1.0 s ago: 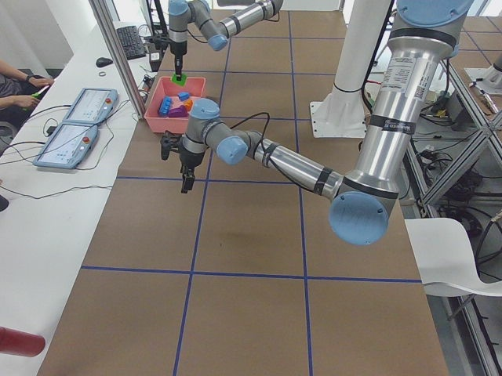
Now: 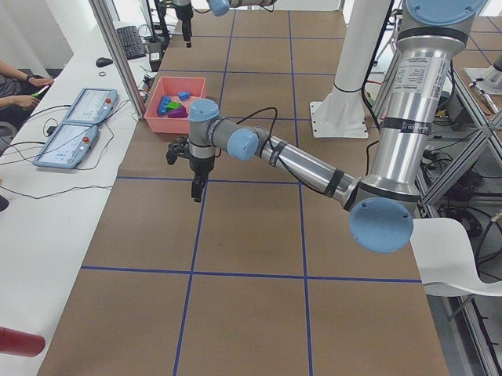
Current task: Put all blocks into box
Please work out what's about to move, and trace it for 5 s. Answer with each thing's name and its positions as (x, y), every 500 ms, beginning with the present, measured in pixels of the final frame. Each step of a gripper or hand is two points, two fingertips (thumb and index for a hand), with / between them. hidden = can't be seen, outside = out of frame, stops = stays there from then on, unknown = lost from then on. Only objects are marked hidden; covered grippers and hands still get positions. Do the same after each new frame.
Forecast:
human hand on the left: (36, 97)/(40, 101) (36, 97)/(40, 101) (36, 97)/(40, 101) (36, 97)/(40, 101) (36, 97)/(40, 101) (36, 97)/(40, 101) (36, 97)/(40, 101) (30, 92)/(34, 94) (21, 83)/(24, 82) (11, 74)/(14, 71) (15, 76)/(20, 73)
robot's left gripper: (198, 201)/(204, 183) (209, 218)/(219, 196) (215, 235)/(226, 211) (213, 250)/(222, 224) (220, 277)/(226, 249) (219, 281)/(226, 252) (218, 280)/(224, 251) (219, 277)/(222, 248) stops
robot's right gripper: (190, 49)/(191, 39) (210, 28)/(208, 21) (225, 13)/(222, 7) (233, 9)/(231, 3) (247, 4)/outside stops

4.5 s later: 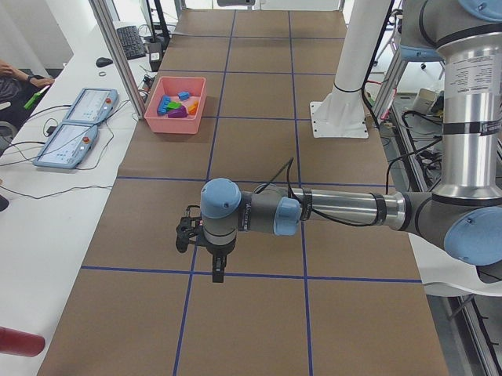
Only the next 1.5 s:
human hand on the left: (11, 74)/(14, 70) (15, 76)/(20, 73) (18, 77)/(26, 75) (11, 76)/(17, 73)

